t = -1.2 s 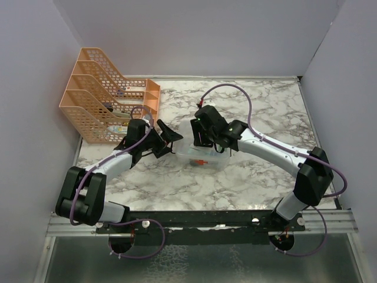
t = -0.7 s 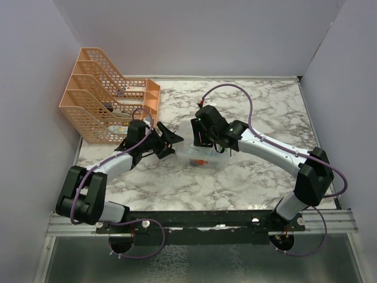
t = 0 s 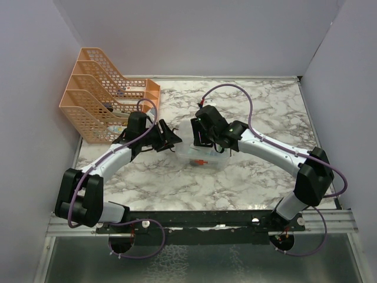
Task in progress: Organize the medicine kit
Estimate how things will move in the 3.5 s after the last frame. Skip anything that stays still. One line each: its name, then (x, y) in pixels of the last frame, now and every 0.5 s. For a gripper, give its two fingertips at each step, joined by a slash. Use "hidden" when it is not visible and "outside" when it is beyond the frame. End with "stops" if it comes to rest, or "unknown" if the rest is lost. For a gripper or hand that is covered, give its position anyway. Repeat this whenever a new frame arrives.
robot's left gripper: (174, 144)/(181, 140) (174, 147)/(182, 144) (177, 147)/(183, 145) (172, 146)/(184, 144) (159, 128)/(178, 128) (151, 139)/(171, 138) (145, 138)/(166, 138) (124, 132)/(148, 131)
robot's right gripper: (195, 138)/(208, 135) (195, 138)/(208, 135) (195, 138)/(208, 135) (195, 138)/(208, 135) (211, 132)/(228, 130) (227, 157)/(235, 158) (226, 154)/(231, 155) (247, 145)/(265, 148)

